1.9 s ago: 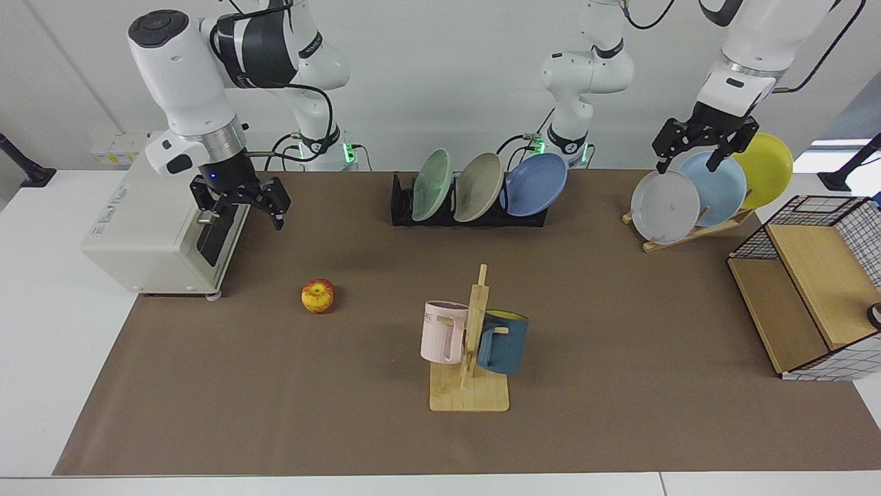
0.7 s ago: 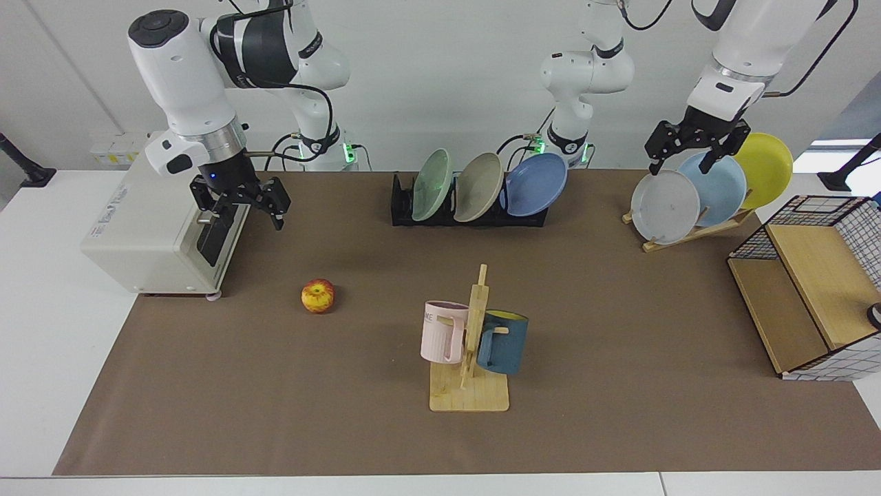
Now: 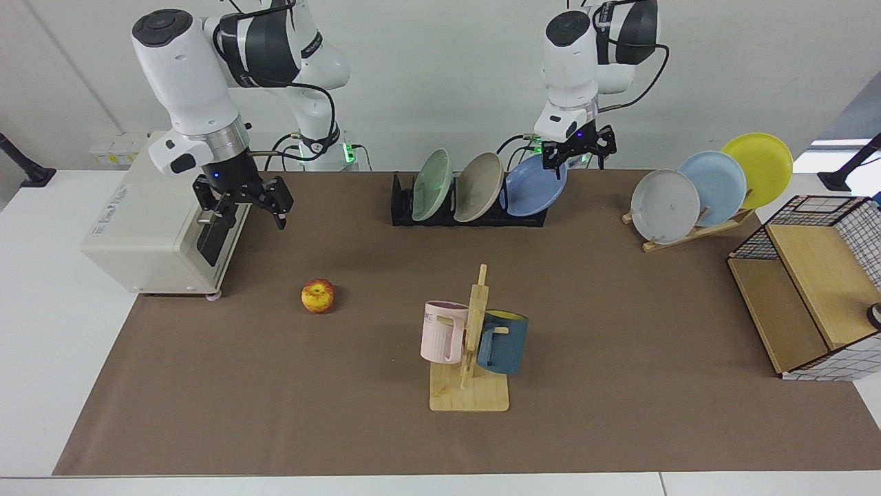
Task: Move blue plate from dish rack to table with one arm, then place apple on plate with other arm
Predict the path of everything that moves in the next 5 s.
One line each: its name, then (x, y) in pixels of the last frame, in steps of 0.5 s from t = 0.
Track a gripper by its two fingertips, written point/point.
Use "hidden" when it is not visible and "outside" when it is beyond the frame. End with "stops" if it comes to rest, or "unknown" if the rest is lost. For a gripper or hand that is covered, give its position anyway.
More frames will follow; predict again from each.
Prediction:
blue plate: (533, 185) (533, 185) (533, 185) (533, 185) (533, 185) (534, 192) (546, 191) (574, 225) (530, 259) (476, 274) (468, 273)
red-yellow apple: (318, 296) (318, 296) (318, 296) (318, 296) (318, 296) (318, 296) (309, 293) (299, 285) stops
robot's left gripper: (560, 178)/(600, 169) (556, 185)/(594, 175) (555, 188)/(592, 180) (550, 189)/(585, 182) (554, 191)/(572, 188) (565, 185)/(567, 185) (585, 179)/(587, 179) (617, 216)/(619, 215) (569, 254)/(571, 253) (511, 269)/(513, 269) (505, 270)/(507, 269)
robot's right gripper: (235, 226)/(282, 227) (255, 246)/(301, 246) (282, 287)/(325, 287) (301, 298)/(340, 298) (306, 304)/(342, 303) (309, 305)/(337, 305) (298, 301)/(328, 301) (290, 292)/(320, 292) stops

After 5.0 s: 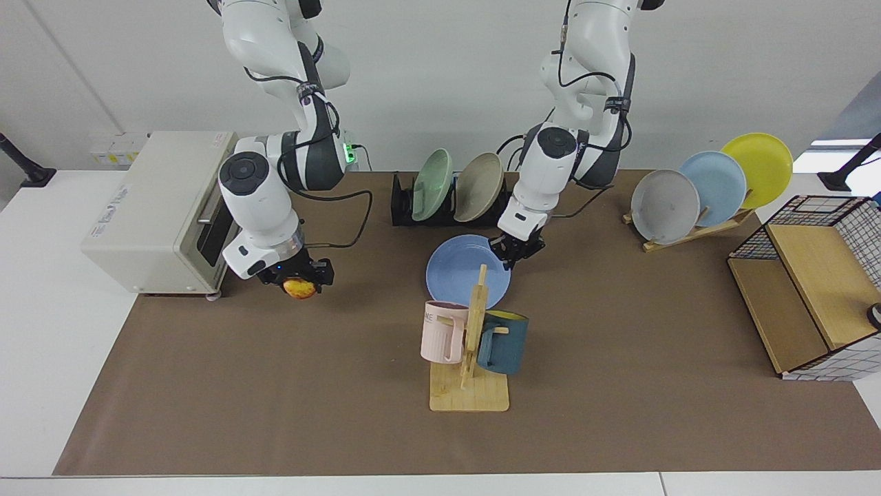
red-yellow apple: (299, 284) (299, 282) (308, 280) (344, 273) (420, 257) (456, 262) (462, 269) stops
robot's left gripper: (505, 269)/(507, 269) (496, 269)/(512, 268) (515, 270)/(551, 266) (594, 218)/(636, 212) (634, 206)/(678, 201) (639, 211)/(681, 207) (663, 194)/(708, 191) (662, 199)/(707, 196) stops
robot's right gripper: (290, 290)/(320, 291) (290, 289)/(320, 290) (294, 288)/(325, 289) (347, 277)/(377, 277) (421, 256)/(449, 257) (447, 274)/(475, 275) (451, 274)/(480, 276) (429, 275)/(466, 278) (349, 274)/(393, 276) (255, 270)/(302, 269) (231, 235)/(279, 235)

